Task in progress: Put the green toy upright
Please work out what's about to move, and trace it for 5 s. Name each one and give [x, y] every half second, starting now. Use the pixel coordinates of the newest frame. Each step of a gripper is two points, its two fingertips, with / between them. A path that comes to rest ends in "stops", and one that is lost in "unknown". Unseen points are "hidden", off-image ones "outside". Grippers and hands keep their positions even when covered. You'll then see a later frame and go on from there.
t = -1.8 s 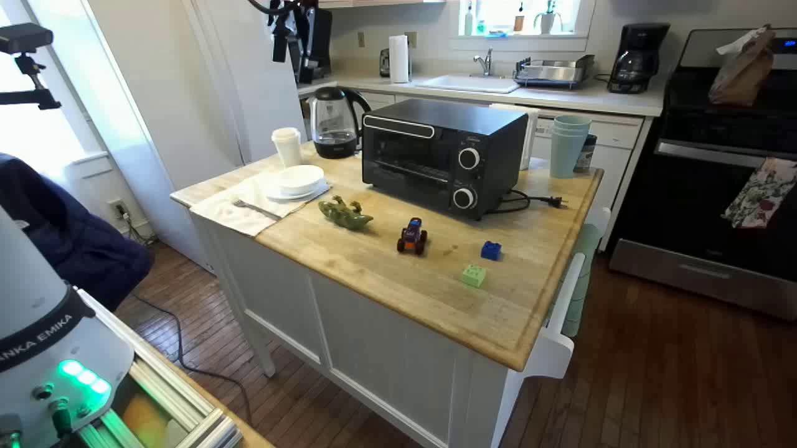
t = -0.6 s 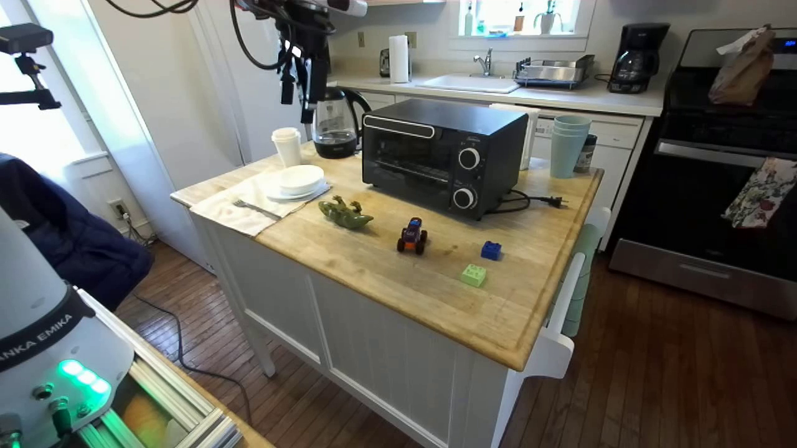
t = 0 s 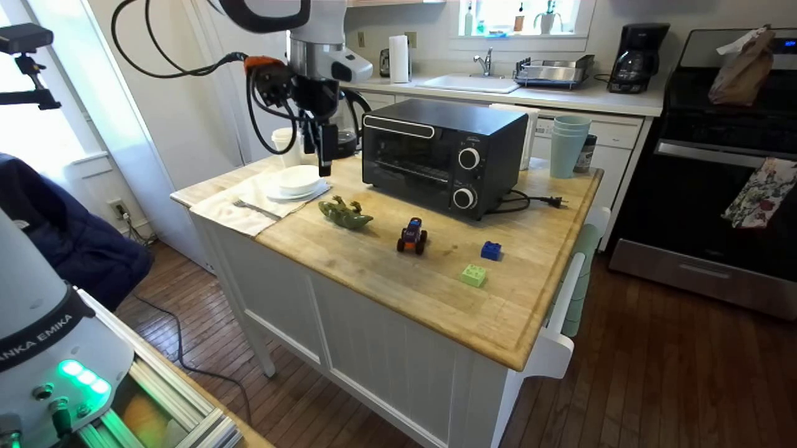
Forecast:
gripper: [325, 175]/[311, 155] [338, 189]/[328, 165] [336, 197]/[329, 170] [337, 200]/[328, 173] [340, 203]/[329, 176] [344, 208]/[332, 181] [343, 211]/[332, 184] [341, 216]/[331, 190] [342, 216]/[332, 191] [341, 210]/[329, 189] [340, 211]/[327, 197]

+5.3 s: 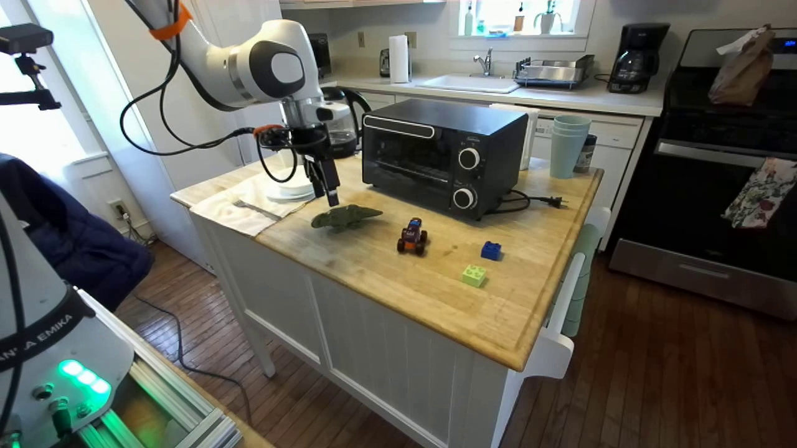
gripper: [335, 204]/[322, 196] [336, 206]/[323, 201] [335, 213]/[323, 208] [338, 210]/[325, 206] [338, 213]/[325, 208] [339, 215]/[327, 211] [337, 215]/[326, 213] [337, 215]/[327, 214] [336, 224]/[326, 222] stops

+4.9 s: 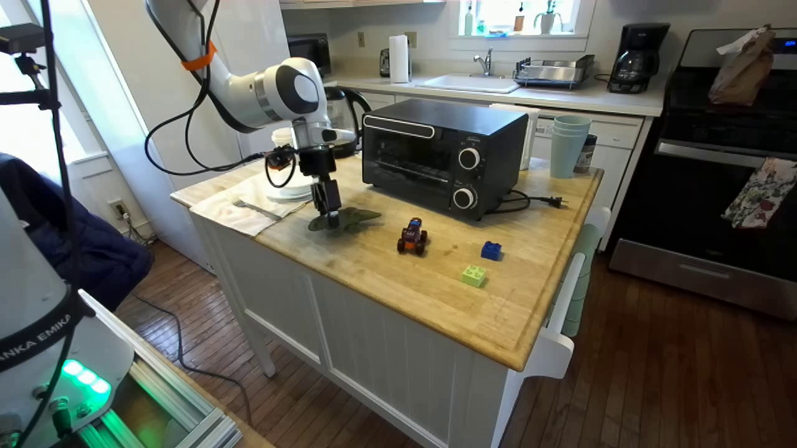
green toy dinosaur: [342, 220] [349, 211] [357, 203] [355, 196] [349, 190] stops
gripper: [336, 227]/[329, 226] [340, 220]/[336, 216] [349, 213]/[347, 204] [349, 207]/[348, 194] [339, 200]/[339, 184] [335, 195]/[336, 178] [341, 195]/[341, 177] [340, 191]/[339, 172] [341, 191]/[340, 170] [338, 194]/[339, 173] [338, 197]/[339, 177]

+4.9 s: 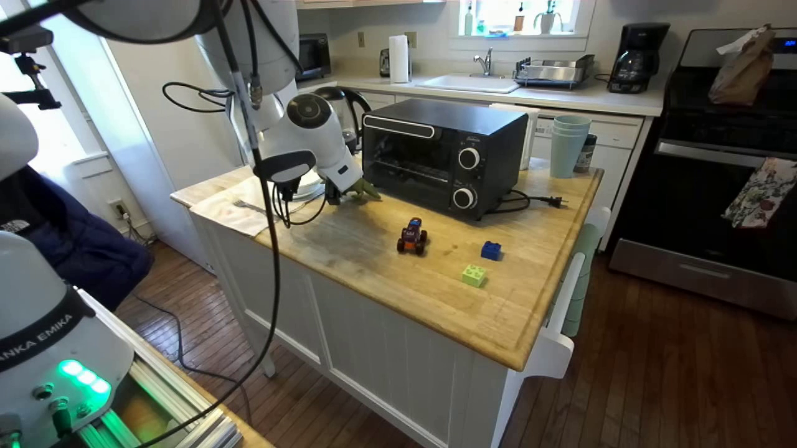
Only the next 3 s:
gripper: [338, 197]/[339, 176] [336, 200]/[339, 179] [336, 203]/[340, 173] [336, 203]/[342, 174] [328, 195]/[333, 167] [316, 192]/[319, 169] [316, 174]/[313, 160]

